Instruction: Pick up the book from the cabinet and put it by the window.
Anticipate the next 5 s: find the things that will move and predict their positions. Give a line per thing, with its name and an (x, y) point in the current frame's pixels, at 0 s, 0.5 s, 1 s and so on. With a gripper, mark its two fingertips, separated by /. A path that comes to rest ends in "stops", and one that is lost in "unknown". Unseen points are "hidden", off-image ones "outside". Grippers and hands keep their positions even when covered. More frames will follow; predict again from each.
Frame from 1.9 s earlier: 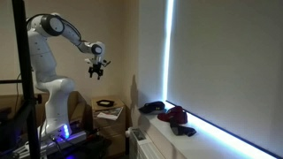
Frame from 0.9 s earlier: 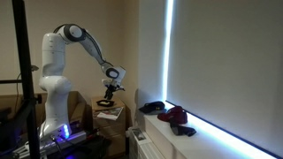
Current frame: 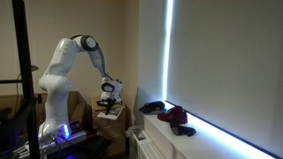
gripper: (107, 115)/(107, 110) (107, 118)/(108, 113) (110, 115)/(111, 109) (116, 112)/(119, 106) (117, 116)/(121, 110) (116, 117)/(122, 112) (114, 116)/(121, 112) (114, 118)/(122, 117) (111, 117)/(119, 118) (110, 118)/(116, 122) (110, 117)/(116, 121)

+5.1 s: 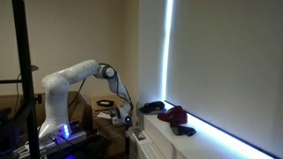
thin white book: (111, 113) (110, 113) (117, 112) (125, 112) (133, 110) (142, 107) (151, 111) (162, 115) (185, 125) (219, 140) (228, 148)
gripper: (110, 117)/(116, 120) (112, 115)/(114, 117) (113, 117)/(114, 117) (118, 125)/(118, 125) (131, 120)/(132, 120) (142, 109)/(142, 109) (143, 108)/(143, 108) (158, 116)/(158, 116) (179, 130)/(180, 130) (208, 141)/(208, 142) (218, 151)/(218, 151)

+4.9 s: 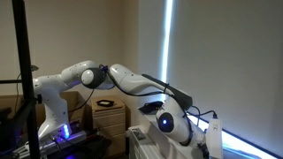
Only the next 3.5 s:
thin white book: (229, 148) (225, 151) (218, 148) (216, 148) (217, 149) (219, 150) (218, 152) (218, 152)
gripper: (218, 149)/(218, 150) (216, 157)/(216, 157) (206, 150)/(206, 151) (195, 144)/(196, 145) (201, 148)/(202, 149) (205, 155)/(207, 157) outside outside

